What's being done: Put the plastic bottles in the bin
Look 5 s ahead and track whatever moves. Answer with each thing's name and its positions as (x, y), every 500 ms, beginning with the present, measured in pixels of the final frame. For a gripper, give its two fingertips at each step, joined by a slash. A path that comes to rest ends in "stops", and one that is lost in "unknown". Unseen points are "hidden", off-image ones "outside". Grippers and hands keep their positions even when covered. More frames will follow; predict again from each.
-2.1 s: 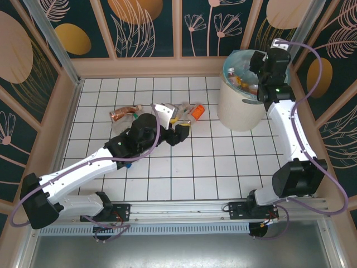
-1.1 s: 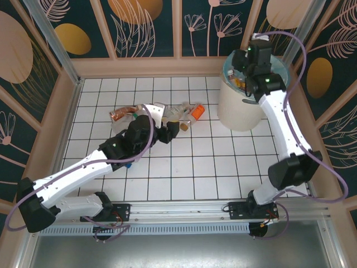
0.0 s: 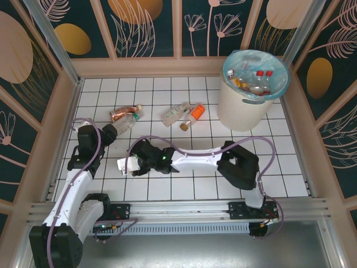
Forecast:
clear bottle with blue cap: hidden (139, 150) (139, 147) (139, 147) (139, 146) (141, 143) (143, 140) (144, 136) (157, 123) (170, 111) (220, 77)
robot's left gripper: (99, 136)/(111, 128) (99, 138)/(110, 129) (99, 136)/(110, 128) (99, 136)/(110, 128) (100, 136)/(111, 128) (101, 136)/(112, 128) (102, 136)/(113, 128) (102, 136)/(113, 128) (102, 133)/(114, 125) (104, 118)/(114, 114) (151, 103)/(162, 106)
robot's right gripper: (132, 168)/(129, 155) (130, 171)/(125, 160) (130, 168)/(126, 160) (131, 167)/(126, 158) (136, 164)/(131, 157) (138, 162)/(132, 154) (139, 157)/(135, 152) (137, 155)/(134, 151) (134, 154)/(132, 150) (137, 136)/(139, 131) (212, 63)/(219, 60)

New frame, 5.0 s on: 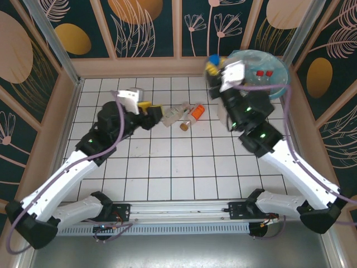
clear bottle with blue cap: (220, 77) (252, 60) (246, 78) (243, 83) (242, 85) (243, 86) (244, 87) stops
bottle with orange label: (193, 116) (193, 116) (193, 116) (193, 116) (193, 116) (193, 116) (193, 116) (193, 116) (194, 117) (196, 118) (197, 133)
robot's left gripper: (150, 103)/(161, 105) (176, 112)/(187, 118) (174, 117)/(185, 123) (175, 119)/(187, 125) (169, 114)/(183, 120) (149, 108)/(166, 111) (136, 118)/(153, 119) (136, 126)/(151, 125) stops
robot's right gripper: (210, 64)/(217, 61) (255, 47)/(261, 48) (247, 63)/(252, 64) (242, 74)/(246, 74) (234, 66)/(248, 68) (210, 58)/(225, 59) (176, 95)/(187, 96) (175, 103)/(185, 105) (180, 98)/(190, 101) (179, 101)/(191, 105) (178, 105)/(188, 109)

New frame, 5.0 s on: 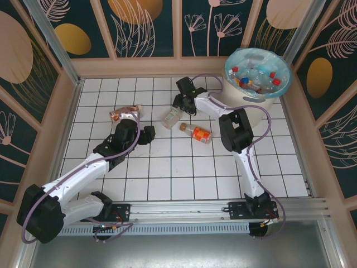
clear bottle with white label: (173, 116) (173, 117) (173, 116) (174, 115) (170, 102) (196, 69) hidden hidden hidden hidden (259, 84)
bottle with orange label: (197, 133) (181, 141) (170, 136) (168, 136) (166, 137) (162, 139) (158, 141) (154, 142) (150, 142) stops
robot's left gripper: (136, 128)/(151, 128) (135, 128)/(150, 128) (135, 129)/(150, 129) (135, 129)/(150, 129) (135, 121)/(150, 121) (156, 105)/(169, 107) (174, 107)/(186, 112) (172, 109)/(185, 114) (172, 110)/(185, 114) (168, 110)/(182, 115) (138, 115)/(152, 114)
robot's right gripper: (177, 105)/(188, 109) (174, 105)/(183, 109) (174, 103)/(182, 107) (174, 103)/(179, 106) (171, 84)/(177, 86) (192, 43)/(201, 43) (266, 36)/(275, 39) (266, 62)/(273, 65) (259, 70)/(272, 76) (248, 56)/(262, 61) (182, 86)/(196, 81)

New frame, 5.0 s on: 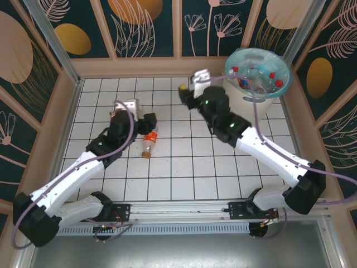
bottle with orange label: (150, 141) (151, 141) (153, 140) (152, 139) (149, 139) (146, 140) (148, 142) (150, 144) (150, 145) (150, 147) (139, 151)
robot's left gripper: (139, 115)/(153, 114) (127, 139)/(139, 135) (118, 150)/(130, 144) (117, 150)/(128, 144) (116, 150)/(128, 144) (115, 146)/(128, 140) (130, 148)/(141, 144) (132, 152)/(143, 148) (136, 150)/(146, 147) (138, 144)/(149, 142) (122, 141)/(133, 137)
robot's right gripper: (183, 85)/(197, 81) (159, 136)/(162, 123) (154, 161)/(150, 149) (154, 160)/(149, 149) (152, 157)/(147, 146) (157, 138)/(163, 126) (157, 132)/(165, 134) (145, 128)/(154, 131) (143, 132)/(152, 133) (146, 137)/(155, 138) (143, 142)/(155, 142)

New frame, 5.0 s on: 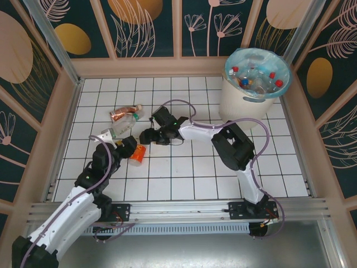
bottle with orange label: (139, 151) (133, 143) (128, 137) (128, 139) (127, 140) (131, 139) (133, 138) (143, 136) (157, 117) (194, 97) (234, 76)
robot's left gripper: (121, 141)/(132, 137) (118, 144)/(129, 139) (117, 144)/(129, 139) (120, 146)/(132, 141) (117, 131)/(125, 126) (120, 137)/(128, 132) (121, 139)/(129, 135) (117, 127)/(126, 122) (122, 112)/(131, 110) (155, 107)/(163, 108) (176, 115)/(184, 118)
robot's right gripper: (142, 142)/(154, 142) (139, 133)/(153, 136) (136, 133)/(148, 138) (137, 129)/(147, 136) (136, 127)/(145, 134) (132, 123)/(141, 130) (135, 124)/(140, 127) (146, 121)/(150, 124) (162, 95)/(167, 96) (228, 36)/(236, 38) (263, 34)/(271, 36)

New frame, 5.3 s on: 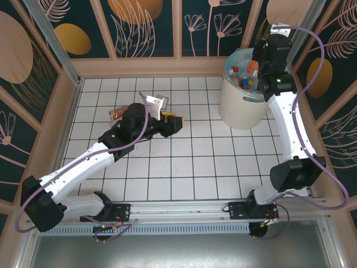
bottle with orange label: (255, 65) (251, 72) (247, 78) (246, 76) stops
robot's left gripper: (175, 115)/(184, 118) (175, 118)/(183, 121) (174, 120)/(183, 123) (174, 121)/(183, 124) (173, 120)/(183, 123) (171, 120)/(181, 123) (166, 120)/(178, 122) (128, 90)/(144, 89) (102, 99)/(116, 94) (110, 112)/(120, 108) (115, 120)/(124, 116)
robot's right gripper: (265, 41)/(273, 43) (251, 58)/(258, 59) (256, 59)/(262, 61) (262, 68)/(273, 77) (255, 66)/(262, 70) (246, 61)/(252, 64) (246, 59)/(254, 64) (231, 42)/(247, 48) (160, 80)/(173, 81) (136, 106)/(146, 109) (137, 109)/(146, 113)

